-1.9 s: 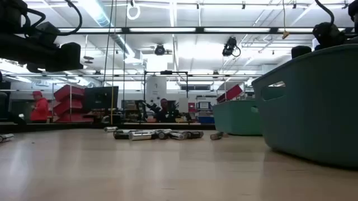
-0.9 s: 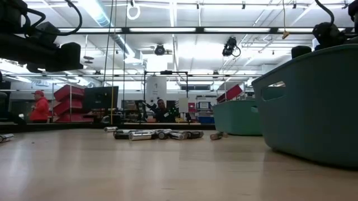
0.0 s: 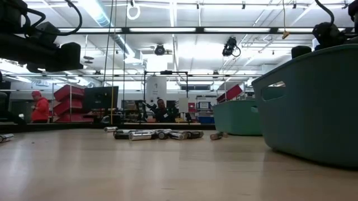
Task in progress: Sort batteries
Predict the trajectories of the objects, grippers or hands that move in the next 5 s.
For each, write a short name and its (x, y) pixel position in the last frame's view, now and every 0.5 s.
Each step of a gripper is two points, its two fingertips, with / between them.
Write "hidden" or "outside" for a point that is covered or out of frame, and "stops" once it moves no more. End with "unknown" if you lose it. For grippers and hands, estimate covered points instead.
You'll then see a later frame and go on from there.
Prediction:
robot's left gripper: (83, 67)/(83, 67) (83, 65)/(83, 65) (84, 65)/(84, 65) (84, 65)/(84, 65) (89, 62)/(89, 62) (95, 27)/(95, 27) (114, 59)/(114, 59) (117, 84)/(117, 84) (116, 87)/(117, 87) (125, 99)/(125, 99) (127, 100)/(127, 100)
robot's right gripper: (290, 68)/(290, 68) (290, 68)/(290, 68) (290, 68)/(290, 68) (290, 68)/(290, 68) (283, 62)/(283, 62) (278, 28)/(278, 28) (267, 0)/(267, 0) outside outside outside (250, 5)/(250, 5)

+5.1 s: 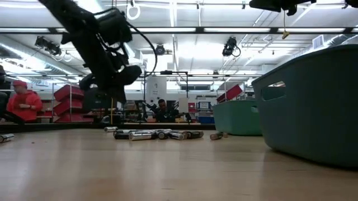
robot's left gripper: (124, 104)/(124, 104) (113, 118)/(114, 118) (109, 118)/(113, 119) (109, 124)/(115, 125) (108, 124)/(114, 126) (108, 124)/(114, 126) (109, 124)/(115, 126) (106, 129)/(112, 130) (107, 129)/(113, 131) stops

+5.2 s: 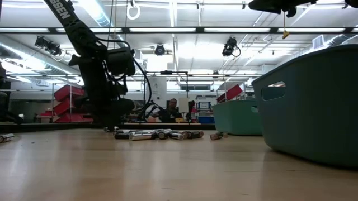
silver and black battery: (111, 129) (143, 113) (150, 111) (153, 108) (161, 97) (180, 68) (204, 46) (226, 58) (233, 81) (231, 91) (229, 96)
robot's left gripper: (110, 129)/(111, 130) (144, 111)/(145, 112) (147, 109)/(148, 109) (147, 108)/(148, 109) (161, 94)/(162, 95) (180, 72)/(180, 72) (201, 37)/(202, 36) (225, 63)/(226, 63) (230, 77)/(231, 77) (228, 91)/(230, 91) (226, 95)/(227, 95)
robot's right gripper: (249, 6)/(250, 7) (249, 5)/(251, 6) (249, 6)/(251, 8) (249, 7)/(250, 8) (249, 9)/(250, 10) (250, 9)/(251, 10) (255, 8)/(256, 8) (277, 16)/(278, 16) (279, 13)/(280, 13) stops

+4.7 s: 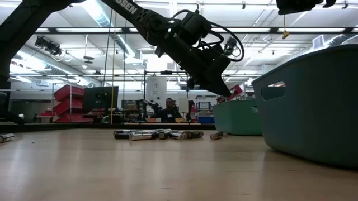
robot's left gripper: (226, 94)/(227, 94) (226, 95)/(227, 95) (225, 97)/(227, 97) (226, 96)/(229, 95) (227, 90)/(231, 89) (209, 64)/(211, 64) (159, 72)/(159, 71) (113, 111)/(111, 110) (15, 117)/(15, 112) (6, 124)/(14, 122) (5, 125)/(17, 123)

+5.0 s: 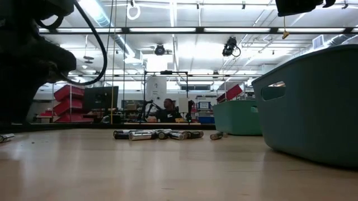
silver and black battery: (6, 138) (6, 138) (8, 138) (21, 128) (100, 70) (185, 2) (203, 1) hidden hidden (217, 6) (216, 5)
robot's left gripper: (5, 125)/(17, 123) outside/(9, 136) outside/(3, 143) outside (107, 67)/(107, 67) outside outside outside outside outside (216, 2)/(217, 2)
robot's right gripper: (279, 15)/(279, 15) (279, 15)/(280, 15) (279, 15)/(280, 15) (279, 15)/(279, 15) (262, 2)/(262, 2) outside outside outside outside outside outside

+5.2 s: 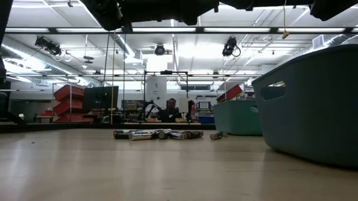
silver and black battery: (216, 4) (215, 6) (228, 1) (239, 0) hidden hidden hidden (246, 80) (243, 83) (239, 86) (236, 89)
robot's left gripper: (216, 2)/(217, 2) (216, 5)/(217, 5) (206, 26)/(212, 27) (183, 22)/(191, 26) (186, 11)/(194, 13) (188, 13)/(195, 14) (191, 59)/(195, 60) (181, 68)/(184, 67) (165, 68)/(169, 68) (167, 59)/(169, 59) (165, 59)/(166, 59)
robot's right gripper: outside outside outside (242, 13)/(242, 15) outside/(250, 2) (245, 29)/(245, 30) (239, 57)/(240, 57) (240, 77)/(240, 77) (234, 71)/(235, 71) (229, 85)/(229, 86) (235, 87)/(236, 87)

